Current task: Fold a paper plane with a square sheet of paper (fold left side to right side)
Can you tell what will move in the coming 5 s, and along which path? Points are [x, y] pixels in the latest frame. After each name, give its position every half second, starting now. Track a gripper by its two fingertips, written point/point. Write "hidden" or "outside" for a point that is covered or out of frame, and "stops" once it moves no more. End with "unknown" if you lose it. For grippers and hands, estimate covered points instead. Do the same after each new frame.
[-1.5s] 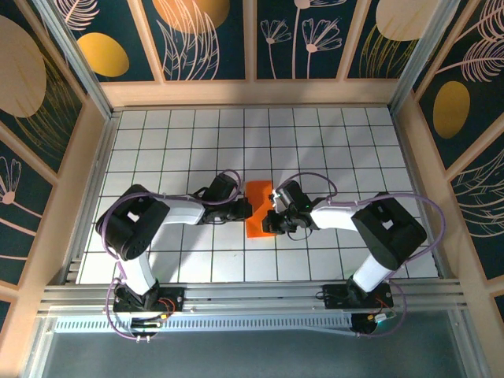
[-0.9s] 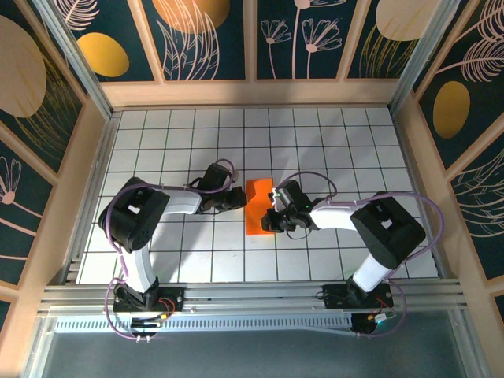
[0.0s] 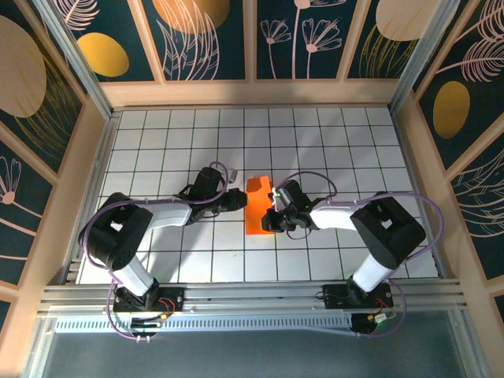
robot's left gripper: [248, 198]/[248, 198] [255, 193]/[255, 193] [253, 195]/[253, 194] [248, 184]/[248, 184] [243, 175]/[244, 175] [242, 182]/[242, 182] [252, 205]/[252, 205] stops
robot's right gripper: [263, 226]/[263, 226] [263, 226]/[263, 226] [263, 226]/[263, 226] [263, 226]/[263, 226] [263, 226]/[263, 226] [263, 226]/[263, 226] [263, 226]/[263, 226] [264, 222]/[267, 222] [272, 224]/[283, 226] [267, 229]/[277, 231] [266, 221]/[273, 224]

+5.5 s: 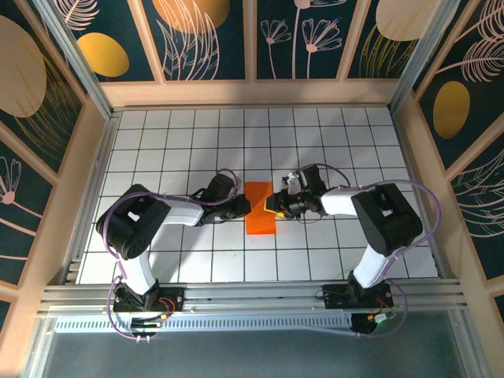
robot's left gripper: [251, 207]/[251, 207] [251, 207]/[253, 206] [247, 203]/[256, 203] [259, 221]/[273, 228] [265, 221]/[281, 231] [268, 224]/[272, 226] [272, 224]/[273, 224] [269, 220]/[269, 220] [270, 223]/[270, 223] [269, 224]/[269, 224] [264, 224]/[264, 224]
robot's right gripper: [265, 207]/[271, 209] [266, 205]/[270, 207] [268, 207]/[269, 207] [269, 207]/[269, 207] [269, 208]/[269, 208] [269, 207]/[269, 208] [270, 194]/[275, 196] [288, 205]/[290, 205] [278, 233]/[279, 233] stops

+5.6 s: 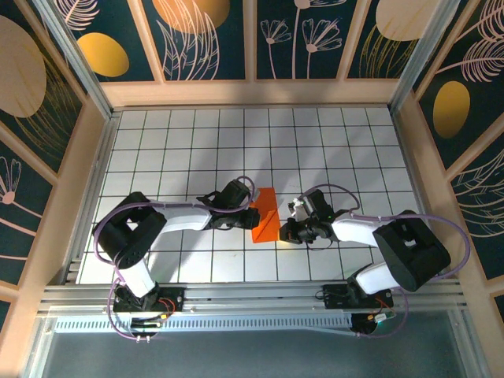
robot's left gripper: [258, 219]/[259, 219] [257, 219]/[257, 219] [257, 219]/[257, 219] [258, 219]/[258, 219] [258, 219]/[258, 219] [258, 219]/[258, 219] [254, 216]/[258, 217] [251, 218]/[252, 218] [264, 230]/[264, 230] [263, 233]/[263, 233] [261, 233]/[261, 233]
robot's right gripper: [279, 236]/[279, 236] [279, 236]/[279, 236] [279, 236]/[279, 236] [274, 222]/[274, 222] [263, 220]/[264, 220] stops

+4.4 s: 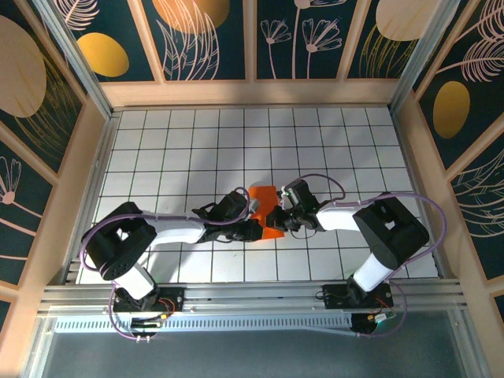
robot's right gripper: [266, 223]/[266, 223] [266, 223]/[266, 223] [266, 223]/[266, 223] [266, 223]/[266, 223] [266, 223]/[266, 223] [264, 219]/[265, 219] [261, 222]/[261, 222] [265, 220]/[265, 220] [277, 210]/[277, 210] [286, 200]/[286, 200] [272, 208]/[272, 208]

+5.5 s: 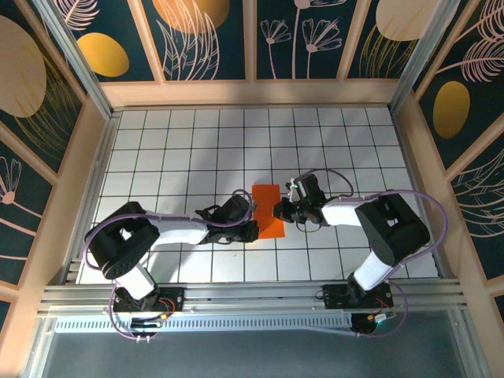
robot's left gripper: [258, 233]/[258, 233] [268, 225]/[268, 225] [271, 227]/[271, 227] [270, 226]/[271, 226] [266, 230]/[266, 230] [258, 235]/[258, 235] [252, 233]/[252, 233] [270, 221]/[270, 221] [270, 225]/[270, 225] [270, 224]/[270, 224] [271, 219]/[271, 219]

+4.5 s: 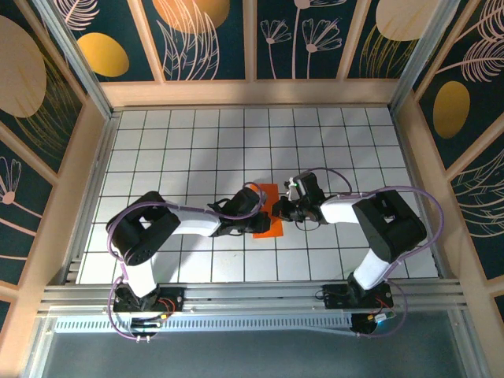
robot's left gripper: [270, 224]/[270, 224] [271, 219]/[271, 219] [268, 222]/[268, 222] [254, 234]/[254, 234] [240, 218]/[248, 218] [249, 211]/[257, 210] [260, 209]/[260, 209] [257, 203]/[257, 203] [255, 205]/[255, 205] [254, 207]/[254, 207] [252, 211]/[252, 211]
robot's right gripper: [272, 212]/[272, 212] [272, 212]/[273, 212] [272, 212]/[273, 212] [272, 211]/[272, 211] [273, 196]/[283, 198] [292, 192]/[312, 198] [291, 193]/[309, 198] [272, 200]/[287, 202] [262, 197]/[276, 200] [255, 196]/[266, 198] [257, 197]/[264, 199]

